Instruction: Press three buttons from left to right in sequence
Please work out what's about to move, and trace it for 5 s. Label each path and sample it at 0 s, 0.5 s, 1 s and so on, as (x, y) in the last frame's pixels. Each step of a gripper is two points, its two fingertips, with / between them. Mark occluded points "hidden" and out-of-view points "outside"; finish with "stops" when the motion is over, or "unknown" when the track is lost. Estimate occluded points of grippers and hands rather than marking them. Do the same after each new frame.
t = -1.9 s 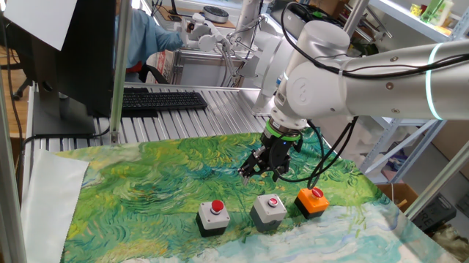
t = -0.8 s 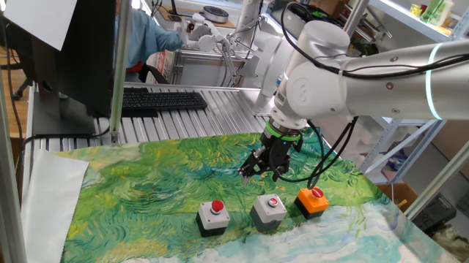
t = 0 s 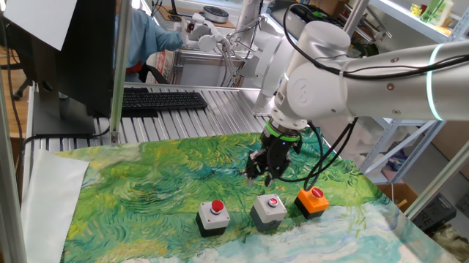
gripper: (248, 186)/(267, 186) (255, 187)/(259, 187) stops

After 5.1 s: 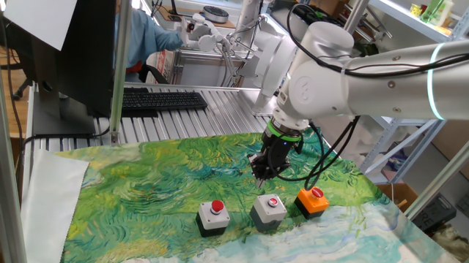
gripper: (257, 187)/(257, 187) (257, 187)/(257, 187) (257, 187)/(257, 187) (257, 186)/(257, 186) (264, 184)/(264, 184) (276, 184)/(276, 184) (281, 175)/(281, 175) (285, 171)/(285, 171) stops

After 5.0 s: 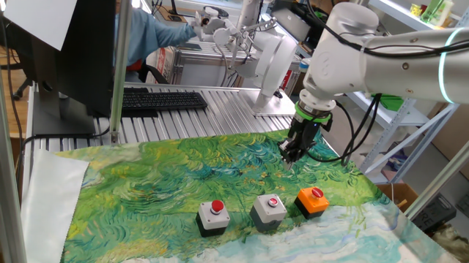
gripper: (285, 169)/(285, 169) (285, 169)/(285, 169) (285, 169)/(285, 169) (285, 169)/(285, 169) (285, 168)/(285, 168) (286, 169)/(286, 169) (287, 167)/(287, 167) (299, 161)/(299, 161) (310, 161)/(310, 161) stops

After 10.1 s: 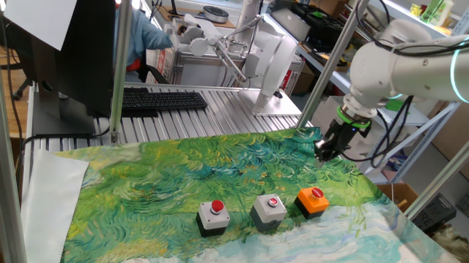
gripper: (317, 167)/(317, 167) (324, 163)/(324, 163) (328, 163)/(328, 163) (329, 163)/(329, 163) (329, 163)/(329, 163) (329, 163)/(329, 163) (333, 167)/(333, 167) stops

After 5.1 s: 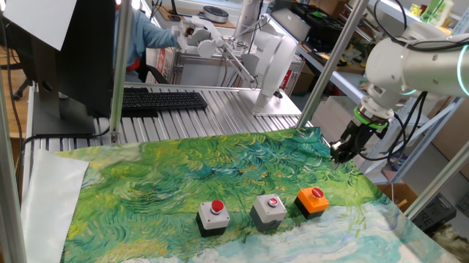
gripper: (331, 168)/(331, 168) (331, 168)/(331, 168) (331, 168)/(331, 168) (331, 169)/(331, 169) (331, 168)/(331, 168) (331, 168)/(331, 168) (331, 168)/(331, 168) (332, 169)/(332, 169) (335, 170)/(335, 170) (343, 170)/(343, 170) (344, 170)/(344, 170)

